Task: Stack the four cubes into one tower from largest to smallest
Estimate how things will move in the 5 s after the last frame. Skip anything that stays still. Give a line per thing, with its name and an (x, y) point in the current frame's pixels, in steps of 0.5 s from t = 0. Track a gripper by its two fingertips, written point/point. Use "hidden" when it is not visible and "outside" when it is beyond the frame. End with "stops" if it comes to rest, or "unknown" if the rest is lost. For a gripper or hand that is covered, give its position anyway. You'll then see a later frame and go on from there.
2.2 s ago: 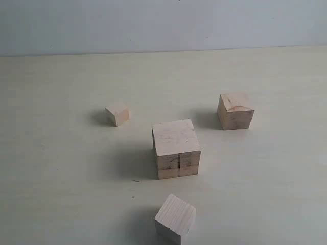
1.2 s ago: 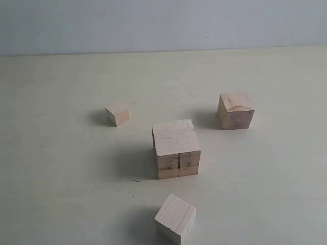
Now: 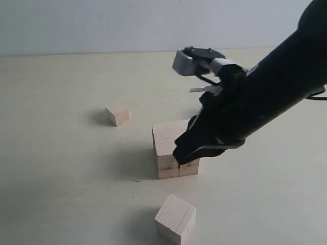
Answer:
largest wooden cube: (176, 149) (176, 149) (172, 127) (172, 117) stops
medium wooden cube with reddish grain: hidden hidden (236, 111) (236, 111) (236, 111) (236, 111) (236, 111) (236, 109) (207, 94) (165, 77) (168, 84)
robot's right gripper: (178, 160)/(179, 160) (174, 169)/(174, 169) (171, 145)/(171, 145) (172, 130)/(172, 130) (183, 59)/(183, 59) (258, 96)/(258, 96) (216, 97)/(253, 96) (221, 104)/(251, 101) (191, 63)/(220, 66) (151, 74)/(183, 77) (156, 84)/(187, 85)

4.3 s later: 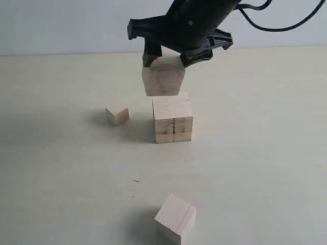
medium wooden cube with reddish grain: (163, 75) (167, 81) (171, 87) (175, 94) (176, 95) (174, 94) stops
robot's right gripper: (145, 61)/(179, 64) (157, 82)/(188, 84) (157, 85)/(187, 85) (159, 88)/(190, 88) (160, 89)/(191, 89) (157, 87)/(188, 88) (154, 88)/(187, 90) (154, 89)/(187, 90) (153, 89)/(186, 91) (151, 64)/(186, 67) (193, 71)/(195, 70)

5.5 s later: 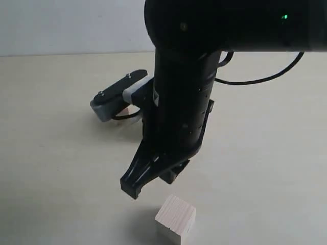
smaller pale cube with straight grain: (175, 219) (175, 219) (175, 219) (175, 219) (178, 216) (178, 216) (180, 217) (182, 217) (173, 220) (173, 222) (175, 224)
robot's right gripper: (165, 180)/(169, 175) (152, 222)/(182, 179) (150, 230)/(178, 192) (166, 240)/(193, 202) (178, 234)/(200, 204) (150, 185)/(187, 150) (150, 232)/(186, 199) (164, 232)/(193, 203) (163, 235)/(195, 204) (148, 233)/(185, 210) (151, 230)/(189, 207)

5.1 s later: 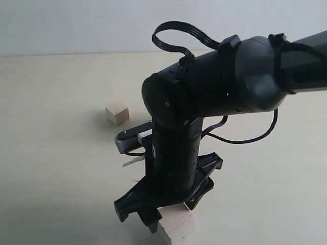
smaller pale cube with straight grain: (175, 225) (176, 225) (164, 174) (151, 73) (170, 34) (166, 48) (163, 52) (170, 55) (169, 58) (171, 62) (175, 68)
robot's right gripper: (152, 231)/(189, 210) (158, 232)/(188, 214) (161, 200)/(193, 184) (125, 11)/(164, 7) (144, 29)/(175, 30) (151, 49)/(182, 50) (151, 43)/(181, 43) (157, 44)/(187, 43) (156, 50)/(185, 49) (154, 60)/(184, 59) (162, 62)/(191, 60)

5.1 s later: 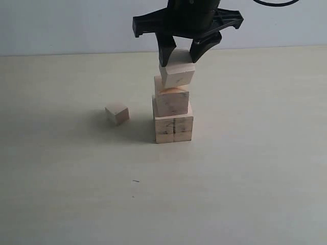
smaller pale cube with straight grain: (176, 69) (174, 71) (172, 73) (170, 73) (170, 73) (170, 73) (170, 73) (170, 73) stops
robot's right gripper: (162, 62)/(191, 59) (158, 63)/(188, 62) (157, 68)/(186, 67) (156, 66)/(184, 65) (158, 65)/(187, 63) (153, 65)/(189, 63) (151, 74)/(185, 72) (155, 74)/(190, 73) (157, 76)/(192, 76) (155, 72)/(190, 73) (157, 71)/(188, 73)

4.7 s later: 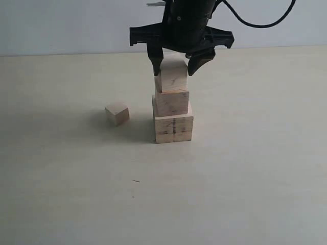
robot's right gripper: (156, 72)/(189, 73) (158, 73)/(189, 74) (156, 70)/(186, 74) (153, 69)/(184, 73) (154, 70)/(185, 74) (156, 62)/(187, 67) (158, 64)/(189, 68) (157, 66)/(187, 70) (157, 66)/(187, 70) (157, 68)/(187, 72) (157, 70)/(188, 73)

